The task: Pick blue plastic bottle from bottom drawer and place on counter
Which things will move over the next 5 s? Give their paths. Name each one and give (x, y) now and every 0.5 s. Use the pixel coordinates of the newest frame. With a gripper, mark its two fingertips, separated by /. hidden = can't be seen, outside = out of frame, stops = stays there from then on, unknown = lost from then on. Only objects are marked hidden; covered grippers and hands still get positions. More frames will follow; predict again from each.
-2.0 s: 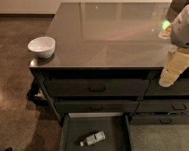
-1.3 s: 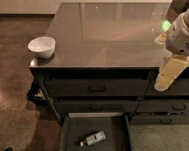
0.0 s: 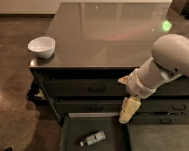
robot gripper: (122, 122)/(119, 81) (112, 129)/(110, 89) (104, 136)/(104, 98) (97, 143)/(98, 106) (89, 150)/(92, 115) (87, 150)/(89, 121) (88, 150)/(88, 131) (90, 150)/(94, 126) (91, 150)/(96, 124) (92, 149)/(98, 122) (94, 147)/(101, 121)

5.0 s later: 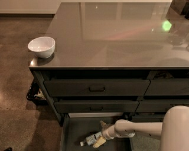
plastic bottle with white cap: (93, 139) (93, 139) (93, 139) (93, 139) (93, 139) (93, 138) (94, 136) (94, 137) (93, 137) (94, 133) (94, 129)
robot gripper: (94, 147)/(101, 121) (94, 147)/(100, 122) (94, 148)/(99, 123) (90, 148)/(96, 124) (89, 149)/(94, 125) (91, 147)/(96, 124) (92, 146)/(97, 123) (91, 143)/(95, 125) (91, 141)/(93, 128) (92, 137)/(93, 126) (92, 134)/(93, 124)

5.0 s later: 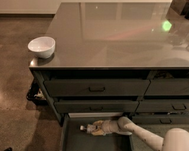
plastic bottle with white cap: (94, 129) (96, 124) (98, 122) (99, 119) (101, 111) (102, 105) (104, 94) (106, 77) (107, 69) (114, 51) (133, 16)
robot gripper: (92, 134)/(93, 124) (93, 128)/(95, 118) (95, 127)/(98, 116) (96, 124)/(99, 113) (97, 116)/(101, 105) (98, 110)/(102, 98) (100, 100)/(104, 86) (102, 84)/(106, 67) (103, 76)/(107, 58) (108, 61)/(112, 39) (120, 28)/(127, 0)

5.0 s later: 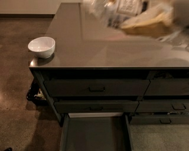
plastic bottle with white cap: (133, 16) (135, 7) (137, 4) (139, 4) (140, 3) (127, 7) (113, 11) (106, 24) (101, 39) (98, 41) (96, 46)
robot gripper: (120, 28)/(127, 0) (117, 15)/(125, 0) (119, 11)/(127, 0) (124, 10)/(130, 0) (129, 9)/(134, 0) (118, 13)/(123, 0) (107, 16)/(113, 0) (100, 29)/(105, 11) (96, 43)/(100, 29) (93, 45)/(97, 31) (90, 49)/(94, 36)

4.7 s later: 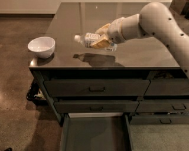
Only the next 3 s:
plastic bottle with white cap: (97, 42) (95, 48) (94, 51) (93, 52) stops
robot gripper: (92, 45)/(96, 32) (89, 51)/(94, 38) (88, 53)/(93, 41) (88, 55)/(92, 43) (87, 56)/(91, 45) (87, 57)/(93, 44) (87, 60)/(96, 41)

